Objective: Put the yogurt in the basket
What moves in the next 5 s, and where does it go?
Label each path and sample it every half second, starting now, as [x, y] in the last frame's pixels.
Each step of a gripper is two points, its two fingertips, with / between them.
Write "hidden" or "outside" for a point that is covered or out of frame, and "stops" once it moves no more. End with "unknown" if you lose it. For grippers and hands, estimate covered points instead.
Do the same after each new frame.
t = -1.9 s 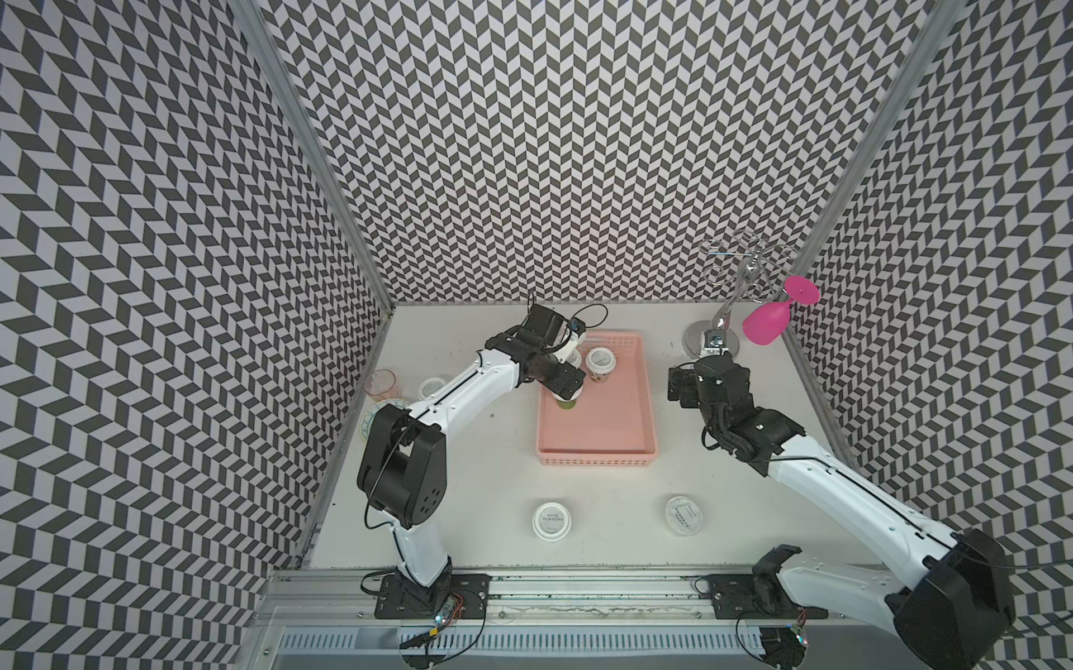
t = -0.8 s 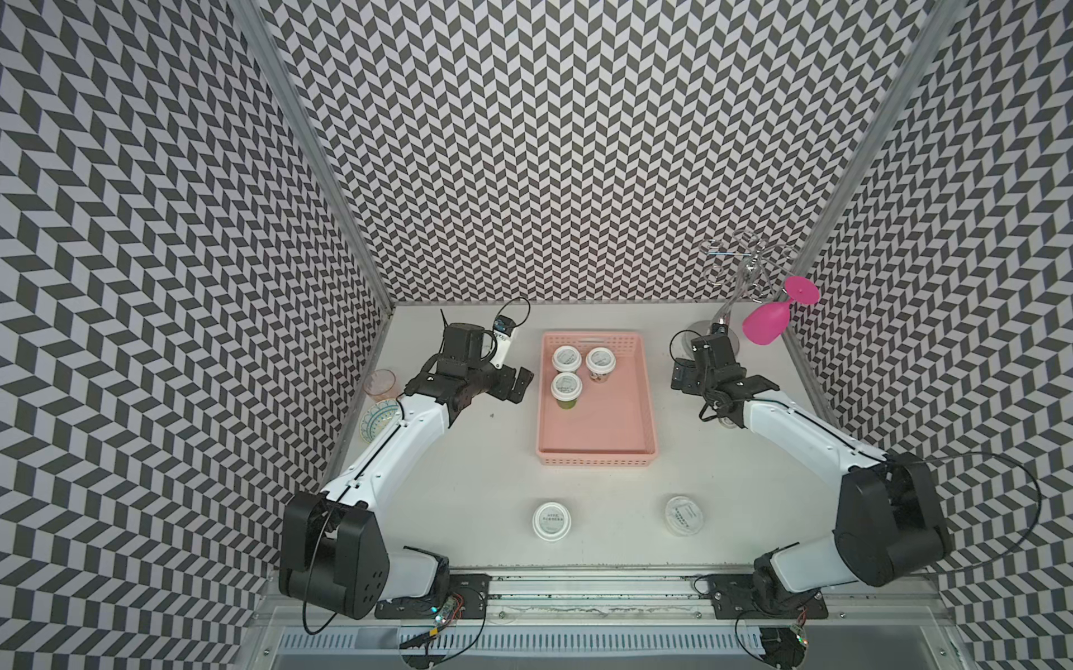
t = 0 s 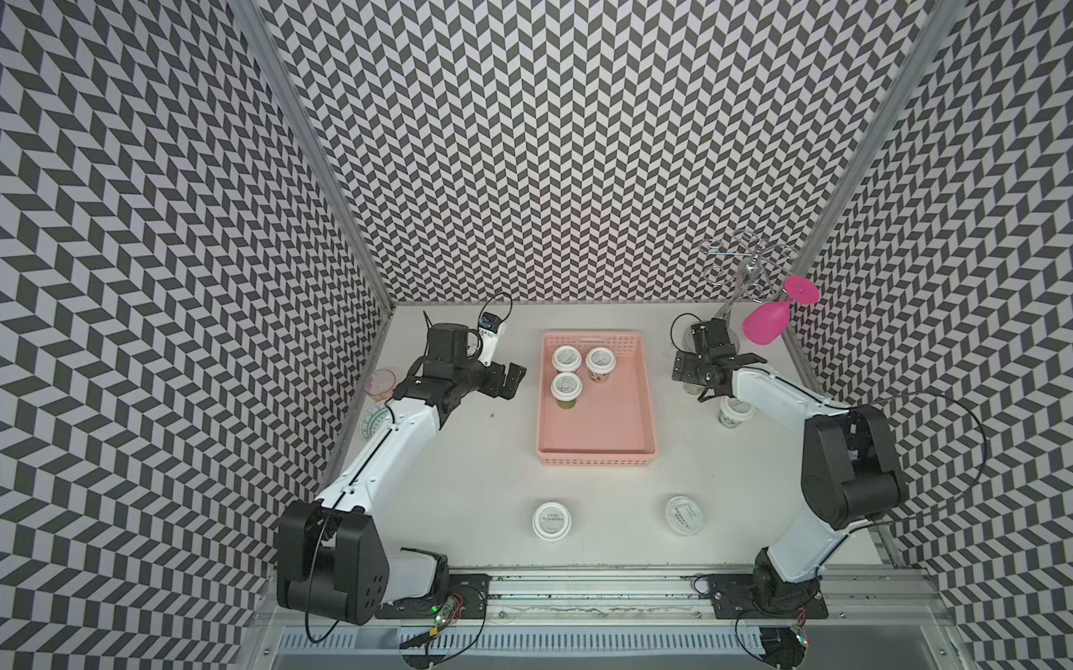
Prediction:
robot's left gripper: [487, 357]/[525, 371] [486, 357]/[523, 371] [486, 357]/[523, 370] [485, 357]/[522, 370] [484, 357]/[521, 370] [484, 357]/[521, 370] [480, 355]/[518, 368] [473, 354]/[511, 366] [466, 355]/[505, 365] stops
robot's right gripper: [682, 366]/[722, 374] [681, 367]/[719, 376] [682, 369]/[718, 377] [684, 370]/[717, 377] [685, 370]/[715, 377] [684, 370]/[714, 377] [669, 367]/[701, 372] [658, 370]/[691, 372] [632, 375]/[665, 374] [602, 389]/[633, 385] [592, 394]/[622, 389]

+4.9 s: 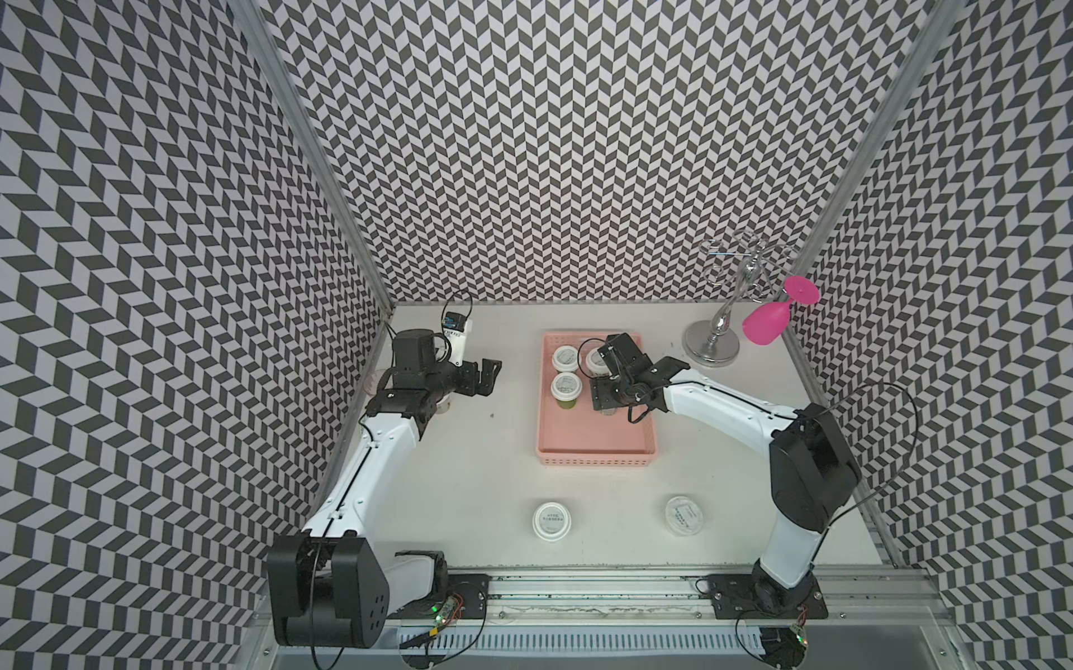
robot's left gripper: [461, 355]/[500, 364] [461, 355]/[500, 364] [460, 355]/[499, 364] [459, 355]/[498, 364] [453, 358]/[493, 365] [439, 364]/[481, 370] [429, 379]/[471, 383] [418, 390]/[460, 391] stops
robot's right gripper: [593, 394]/[623, 390] [588, 387]/[618, 382] [588, 389]/[617, 384] [586, 393]/[619, 387] [588, 382]/[626, 376] [604, 375]/[645, 370] [642, 378]/[684, 376] [661, 379]/[705, 379] stops

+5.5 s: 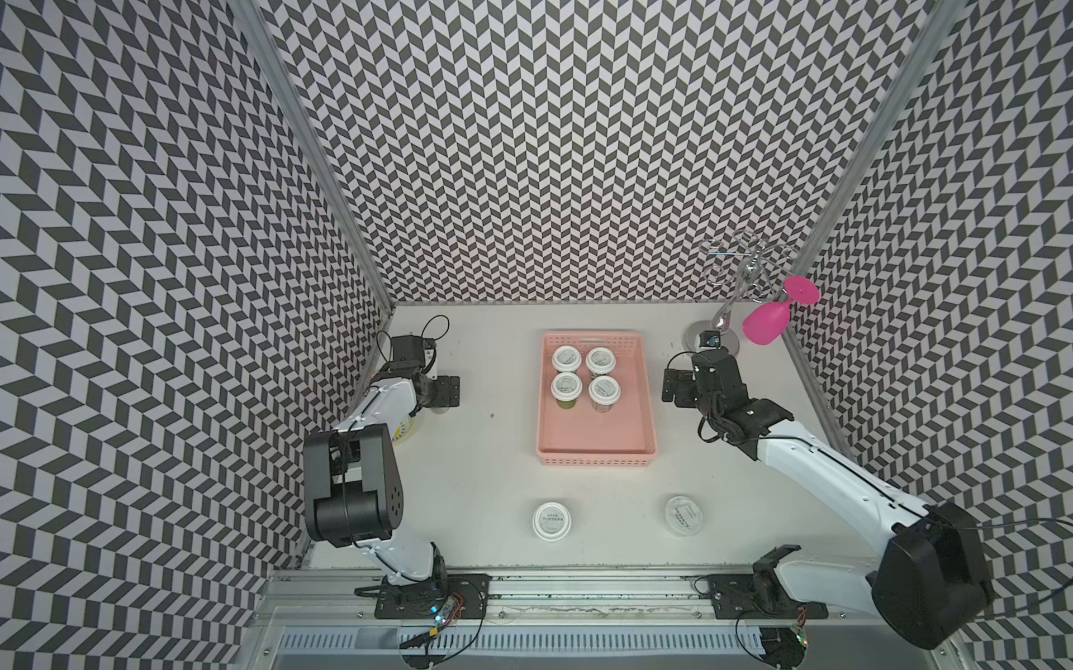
white-lidded yogurt cup: hidden hidden [436, 394] [436, 394] [444, 382] [470, 366] [505, 359] [544, 375] [560, 400] [566, 413] [566, 416]
robot's left gripper: [420, 395]/[456, 394] [422, 395]/[456, 393] [425, 395]/[456, 393] [426, 394]/[456, 393] [426, 382]/[457, 382] [457, 369]/[487, 374] [491, 354]/[518, 367] [536, 370]/[559, 390] [550, 398]/[572, 417] [553, 408]/[576, 427] [554, 407]/[577, 426]

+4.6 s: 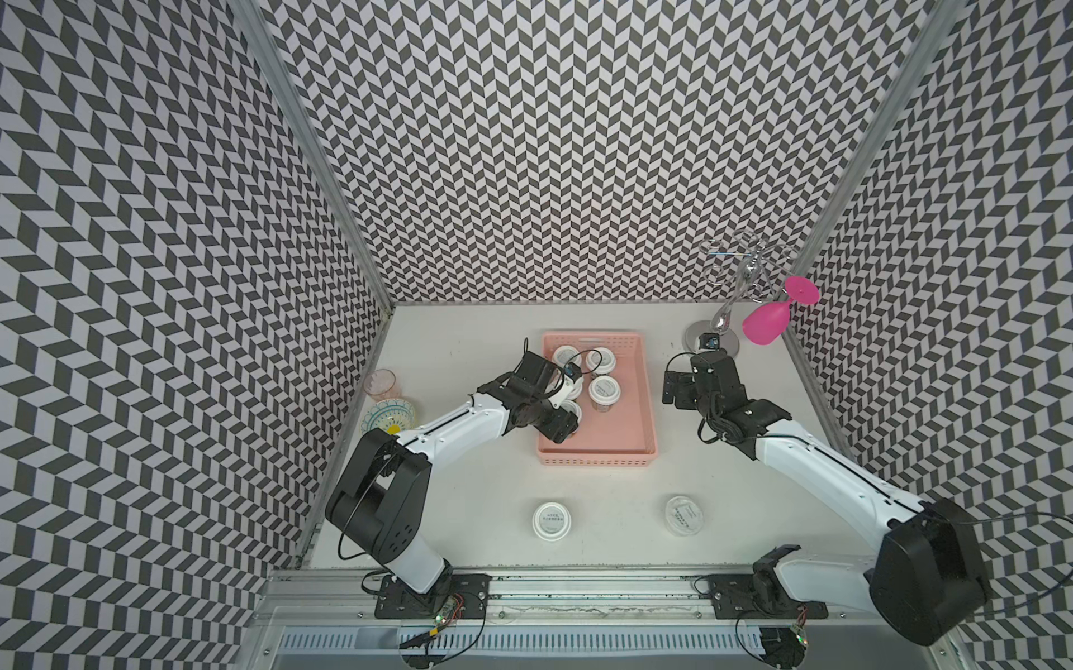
robot's left gripper: [554, 409]/[577, 428] [554, 407]/[576, 426] [553, 406]/[578, 428] [550, 389]/[579, 413] [514, 373]/[549, 395] [481, 365]/[519, 381] [464, 362]/[503, 374] stops
robot's right gripper: [668, 377]/[712, 378] [668, 377]/[712, 378] [668, 378]/[712, 379] [673, 380]/[718, 384] [691, 385]/[736, 394] [720, 385]/[764, 402] [724, 392]/[765, 411] [718, 403]/[757, 421] stops

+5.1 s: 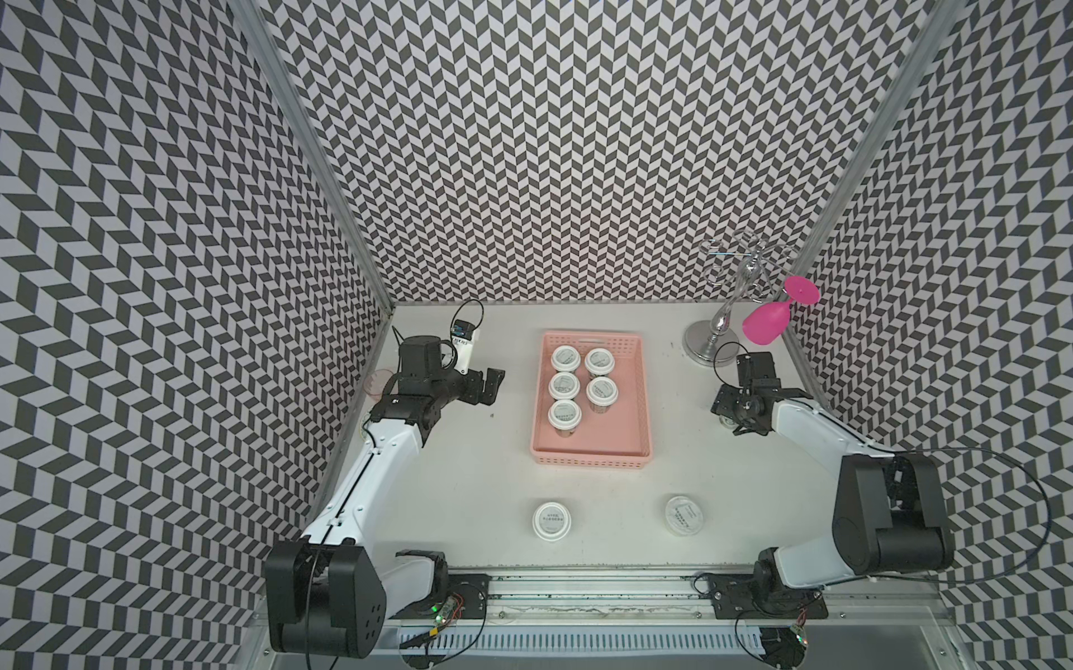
white-lidded yogurt cup: [734, 410] [729, 409] hidden [668, 404] [635, 404] hidden hidden hidden hidden hidden [600, 420]
robot's left gripper: [464, 362]/[503, 374] [463, 362]/[502, 374] [458, 363]/[498, 373] [454, 362]/[493, 372] [452, 363]/[492, 372] [452, 363]/[492, 372] [453, 363]/[492, 372] [452, 363]/[491, 372] [453, 363]/[492, 372] [461, 362]/[498, 375] [490, 365]/[524, 388]
robot's right gripper: [721, 404]/[751, 417] [715, 401]/[746, 413] [687, 394]/[720, 402] [649, 405]/[682, 408] [605, 417]/[637, 416] [590, 424]/[620, 421] [584, 427]/[614, 424] [584, 425]/[615, 421] [582, 428]/[618, 423] [592, 413]/[634, 409] [609, 403]/[650, 399]

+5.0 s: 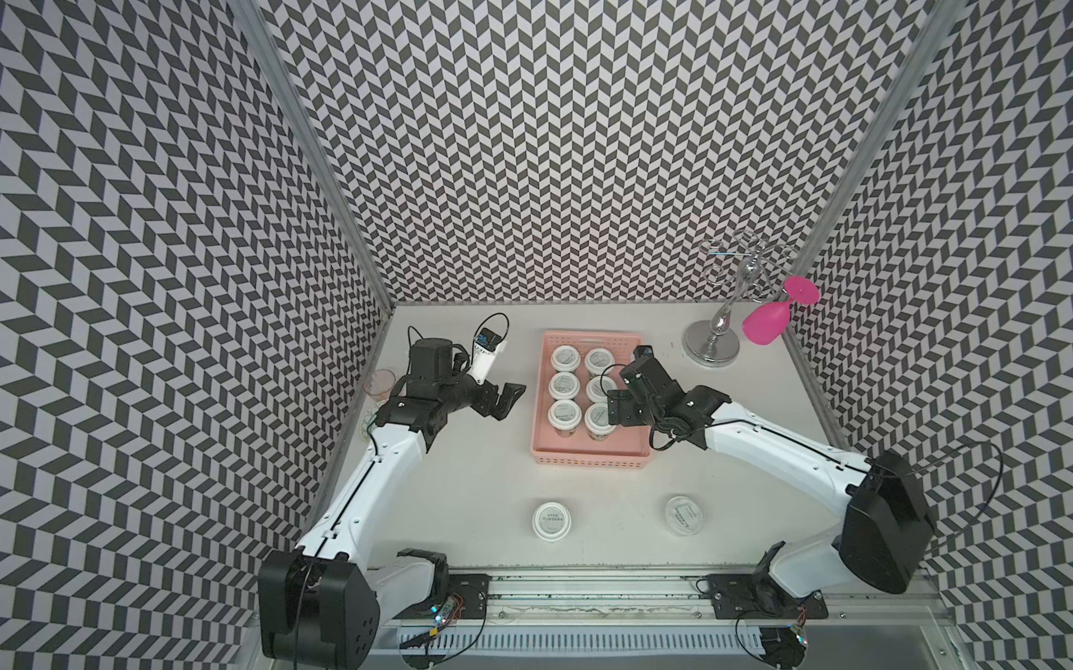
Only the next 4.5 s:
robot's left gripper: [490, 365]/[524, 388] [509, 373]/[537, 405] [538, 420]/[548, 466] [553, 455]/[549, 505] [559, 474]/[549, 524] [562, 487]/[547, 537] [560, 496]/[544, 546] [561, 499]/[545, 546] stops
robot's right gripper: [609, 403]/[650, 399] [604, 401]/[642, 397] [643, 384]/[683, 384] [671, 387]/[715, 389] [677, 383]/[723, 386] stops

